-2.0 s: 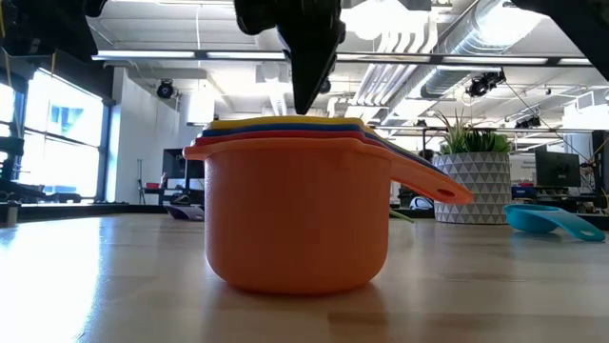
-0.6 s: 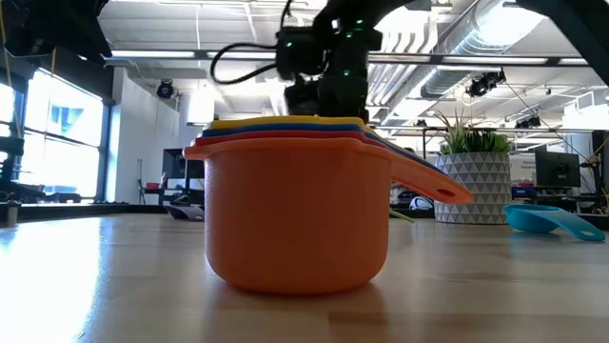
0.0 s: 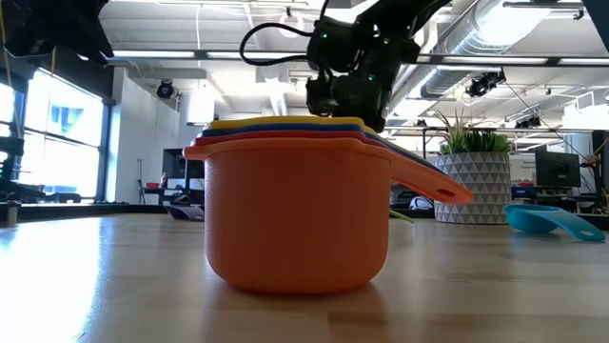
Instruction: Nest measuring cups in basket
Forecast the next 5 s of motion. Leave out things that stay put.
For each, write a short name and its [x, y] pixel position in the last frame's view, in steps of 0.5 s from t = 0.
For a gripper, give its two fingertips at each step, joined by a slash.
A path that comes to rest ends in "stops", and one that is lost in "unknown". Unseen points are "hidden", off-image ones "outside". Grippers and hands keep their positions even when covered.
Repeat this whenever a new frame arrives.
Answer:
green measuring cup: [358, 212] [358, 212] [358, 212] [343, 165] [327, 118] [312, 71] [346, 40] [322, 65] [321, 98] [308, 152] [308, 152]
robot's right gripper: [335, 177]/[337, 180] [326, 181]/[326, 188] [324, 202]/[325, 205] [329, 212]/[329, 212] [317, 166]/[317, 166] [288, 76]/[288, 76] [302, 40]/[302, 40] [282, 83]/[282, 83] [291, 91]/[287, 95] [311, 83]/[307, 94] [413, 122]/[410, 120]

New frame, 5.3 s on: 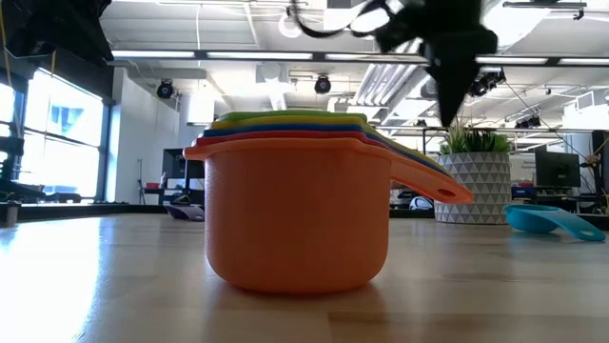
teal measuring cup: [548, 220] [548, 220] [548, 220] [548, 220] [544, 219] [507, 194] [448, 140] [402, 56] [348, 13] [350, 29] [331, 39]
robot's left gripper: [111, 67]/[115, 62] [113, 67]/[117, 61] [115, 67]/[120, 61] [122, 65]/[126, 60] [122, 65]/[127, 60] [122, 65]/[126, 60] [122, 65]/[126, 60] [104, 67]/[109, 61] [94, 66]/[100, 60] stops
robot's right gripper: [444, 127]/[443, 125] [483, 144]/[489, 145] [489, 182]/[503, 185] [498, 198]/[512, 199] [509, 228]/[520, 227] [478, 208]/[479, 208] [422, 142]/[422, 142] [378, 44]/[378, 45] outside [356, 7]/[355, 7] [348, 21]/[346, 22]

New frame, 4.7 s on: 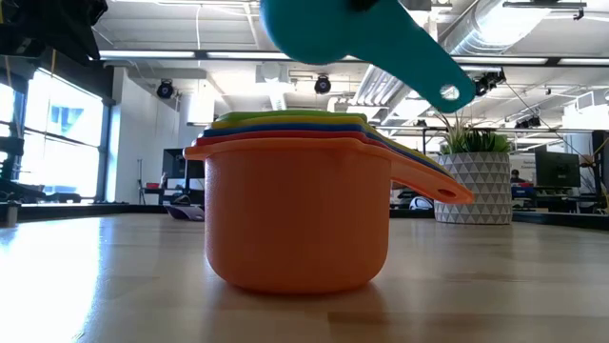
orange measuring cup: [308, 209] [308, 209] [308, 209] [308, 209] [308, 209] [308, 209] [308, 209] [305, 209] [292, 208] [276, 206] [277, 205]
red measuring cup: [306, 188] [306, 188] [306, 188] [306, 188] [306, 188] [306, 188] [306, 188] [304, 188] [292, 190] [278, 194] [279, 195]
blue measuring cup: [306, 174] [306, 174] [306, 174] [306, 174] [306, 174] [306, 174] [306, 174] [304, 175] [292, 180] [279, 188] [280, 189]
yellow measuring cup: [306, 163] [306, 163] [306, 163] [306, 163] [306, 163] [306, 163] [306, 163] [304, 164] [292, 170] [280, 182] [281, 184]
green measuring cup: [308, 152] [308, 152] [308, 152] [308, 152] [308, 152] [308, 152] [308, 152] [305, 153] [294, 161] [281, 176] [282, 179]
teal measuring cup: [350, 34] [322, 42] [322, 60] [315, 62] [315, 61] [312, 139] [312, 139] [309, 141] [297, 152] [282, 171] [283, 173]
robot's right gripper: [360, 8]/[359, 8] [343, 24]/[342, 25] [353, 58]/[351, 58] [344, 63]/[342, 63] [344, 62]/[342, 62] [357, 63]/[333, 63] [461, 76]/[437, 88] [449, 110]/[412, 126] [338, 213]/[322, 213] [292, 217]/[288, 215] [296, 217]/[293, 216]

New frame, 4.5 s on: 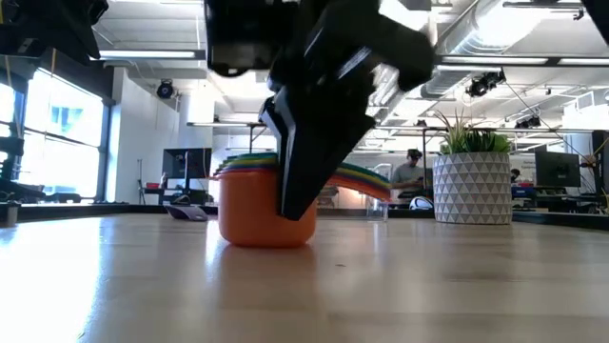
robot's left gripper: [96, 66]/[101, 60] [97, 66]/[102, 60] [116, 66]/[121, 61] [127, 64]/[131, 60] [125, 74]/[128, 71] [138, 79]/[142, 77] [182, 91]/[185, 90] [185, 154]/[190, 153] [170, 191]/[176, 191] [170, 208]/[176, 208] [178, 211]/[179, 211]
robot's right gripper: [292, 217]/[288, 215] [296, 217]/[293, 216] [306, 186]/[302, 190] [284, 140]/[282, 145] [216, 77]/[219, 81] [215, 39]/[219, 42] [257, 33]/[260, 35] [278, 55]/[281, 56] [284, 64]/[287, 65] stops

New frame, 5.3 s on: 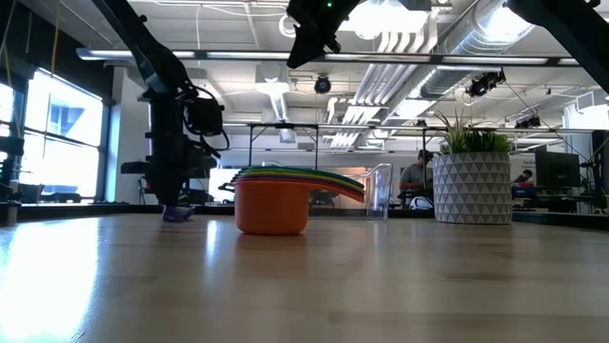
purple measuring cup: [178, 213] [175, 169] [126, 137] [69, 140] [30, 184] [21, 212] [21, 220] [21, 228] stops
robot's left gripper: [175, 211]/[175, 211] [178, 173]/[178, 173] [153, 129]/[154, 129] [99, 145]/[100, 144] [42, 199]/[42, 198] [36, 227]/[38, 226] [31, 220]/[40, 213] [56, 157]/[62, 146] [80, 82]/[83, 67] [104, 12]/outside outside
robot's right gripper: [288, 67]/[290, 69] [283, 63]/[285, 65] [276, 55]/[280, 58] [262, 29]/[266, 33] [256, 14]/[261, 19] [258, 15]/[263, 21] [255, 8]/[261, 14] outside outside outside [103, 27]/[133, 53]

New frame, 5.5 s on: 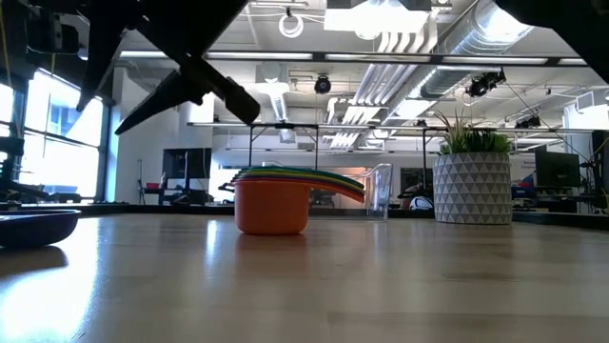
purple measuring cup: [21, 228] [21, 228] [21, 228] [24, 227] [48, 207] [127, 133] [223, 98] [288, 126] [292, 152] [290, 154] [287, 156]
robot's left gripper: outside outside outside outside outside outside [120, 0]/outside [130, 7]/outside [142, 19]/[144, 7] stops
robot's right gripper: [85, 107]/[117, 127] [64, 157]/[99, 176] [63, 176]/[98, 193] [53, 216]/[91, 231] [68, 237]/[71, 238] [99, 156]/[99, 157] [224, 97]/[224, 97] [269, 124]/[269, 124] [267, 152]/[267, 152] [269, 157]/[269, 157] [267, 157]/[266, 157]

